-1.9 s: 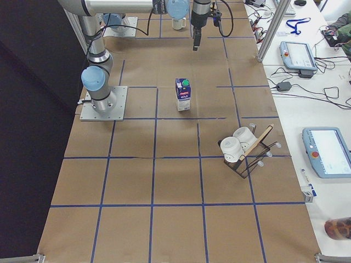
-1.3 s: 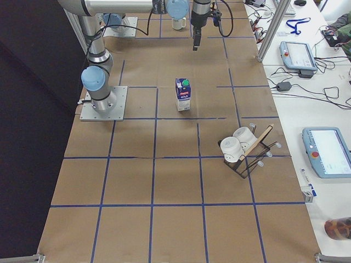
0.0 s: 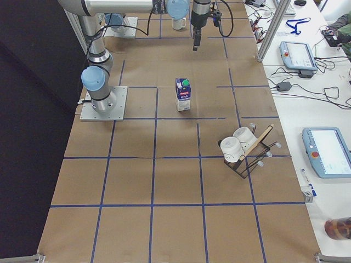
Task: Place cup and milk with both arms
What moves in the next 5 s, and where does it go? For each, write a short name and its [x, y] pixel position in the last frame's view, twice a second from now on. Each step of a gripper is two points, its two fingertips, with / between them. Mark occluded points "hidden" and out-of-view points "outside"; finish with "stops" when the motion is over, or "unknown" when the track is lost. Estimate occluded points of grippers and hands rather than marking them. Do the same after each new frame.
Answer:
white mug: [178, 23] [178, 23] [178, 23] [178, 23] [178, 23] [178, 23] [179, 22] [181, 21] [184, 20] [195, 25] [203, 32]
robot's left gripper: outside outside outside [182, 0]/[182, 6] [180, 6]/[180, 12] [179, 8]/[179, 15] [176, 13]/[176, 16] [177, 14]/[177, 14] [182, 11]/[182, 11] [191, 16]/[191, 16] [204, 27]/[204, 27]

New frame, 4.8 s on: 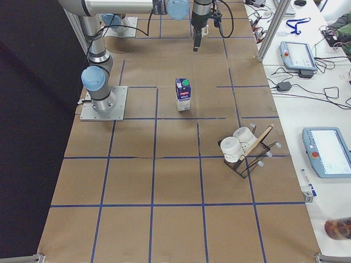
white mug: [201, 29] [204, 36] [207, 43] [208, 46] [208, 48] stops
robot's left gripper: [198, 22]/[198, 22] [207, 31]/[207, 32] [205, 36]/[205, 36] [207, 39]/[207, 39] [207, 41]/[207, 41] [206, 41]/[207, 43] [207, 33]/[209, 40] [201, 9]/[203, 17] outside outside outside
robot's right gripper: [195, 40]/[195, 51] [195, 40]/[195, 51] [195, 40]/[195, 51] [195, 40]/[195, 51] [195, 40]/[195, 51] [195, 40]/[195, 51] [195, 40]/[195, 51] [195, 41]/[195, 52] [193, 49]/[195, 61] [189, 61]/[192, 74] [186, 69]/[190, 82]

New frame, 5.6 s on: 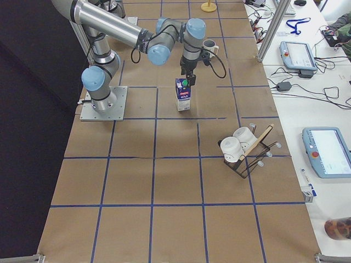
blue and white milk carton: [183, 95] [183, 95] [184, 95] [185, 94] [186, 93] [190, 92] [197, 86] [207, 73] [218, 59] [215, 55] [212, 52]
robot's right gripper: [183, 75]/[188, 87] [181, 77]/[186, 90] [184, 79]/[189, 91] [185, 82]/[189, 91] [186, 84]/[188, 90] [191, 81]/[194, 87] [200, 75]/[202, 81] [217, 60]/[218, 66] [222, 47]/[223, 53] [220, 41]/[220, 46] [216, 41]/[217, 45]

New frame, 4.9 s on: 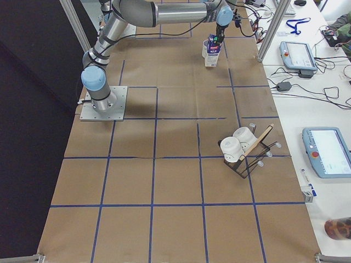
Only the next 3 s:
robot's right gripper: [217, 40]/[217, 45] [216, 41]/[217, 46] [218, 35]/[219, 44] [217, 30]/[220, 40] [204, 34]/[207, 45] [193, 41]/[194, 52] [190, 39]/[191, 50]

